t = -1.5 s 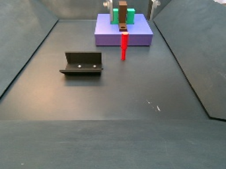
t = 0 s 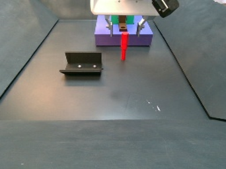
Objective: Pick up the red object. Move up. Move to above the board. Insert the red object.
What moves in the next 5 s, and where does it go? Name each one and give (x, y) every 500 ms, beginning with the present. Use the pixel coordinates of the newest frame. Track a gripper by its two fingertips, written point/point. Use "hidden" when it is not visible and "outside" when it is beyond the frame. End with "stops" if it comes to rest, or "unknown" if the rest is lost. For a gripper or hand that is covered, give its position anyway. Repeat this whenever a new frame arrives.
red peg: (124, 45) (124, 45) (124, 45) (124, 45) (123, 45) (123, 45) (122, 45) (124, 26) (125, 4) hidden hidden
gripper: (111, 35)/(136, 35) (112, 44)/(135, 45) (111, 44)/(135, 45) (115, 42)/(130, 43) (116, 41)/(127, 42) (116, 40)/(127, 41) (116, 41)/(127, 41) (116, 27)/(128, 28) outside outside outside

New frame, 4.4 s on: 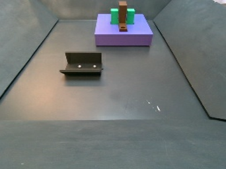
red peg: hidden hidden hidden hidden (121, 1) (121, 8) (123, 12) (123, 12) (124, 13) (124, 17) (124, 19)
gripper: outside outside outside outside outside (115, 2)/(125, 2) (117, 7)/(127, 8) (118, 8)/(127, 8) (118, 9)/(128, 9) (118, 14)/(127, 14) (119, 15)/(128, 16)

